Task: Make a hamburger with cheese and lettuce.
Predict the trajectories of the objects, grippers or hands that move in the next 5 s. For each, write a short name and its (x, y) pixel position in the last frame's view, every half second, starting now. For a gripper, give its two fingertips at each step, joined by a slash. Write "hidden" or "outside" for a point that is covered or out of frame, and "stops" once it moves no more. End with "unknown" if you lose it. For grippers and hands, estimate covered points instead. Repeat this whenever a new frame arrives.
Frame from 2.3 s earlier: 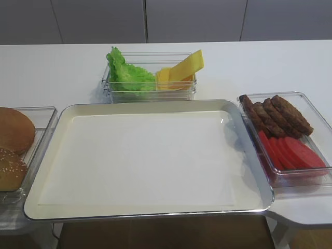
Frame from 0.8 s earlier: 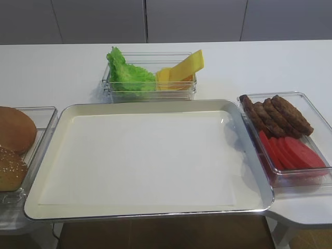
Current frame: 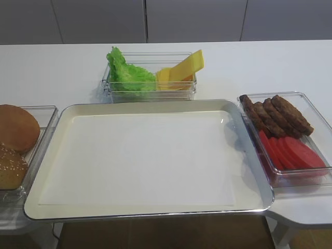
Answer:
bottom bun half: (13, 129) (13, 128) hidden (34, 74) (85, 71) (133, 94) (147, 114) (147, 121) (146, 121) (146, 120) (150, 122)
robot's left gripper: outside outside outside outside/(5, 62) (75, 67)/(78, 71) (126, 82)/(127, 88) (142, 107)/(142, 113) (143, 112)/(142, 119) (140, 112)/(139, 119) (142, 111)/(141, 117) (144, 113)/(144, 120)

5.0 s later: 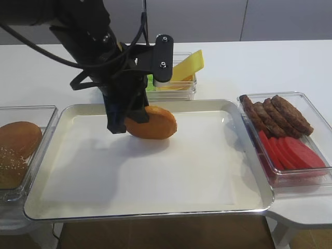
bottom bun half: (150, 122) (156, 119) (157, 122) (157, 129) (157, 139) (157, 146) stops
white paper sheet: (141, 158) (147, 153) (150, 153) stops
robot's left gripper: (145, 114)/(144, 121) (150, 114)/(150, 120) (151, 117)/(152, 124) (150, 123)/(151, 137) (146, 132)/(148, 147) (140, 133)/(150, 147) (113, 114)/(130, 123) (104, 97)/(124, 104) (34, 71)/(56, 83) outside outside

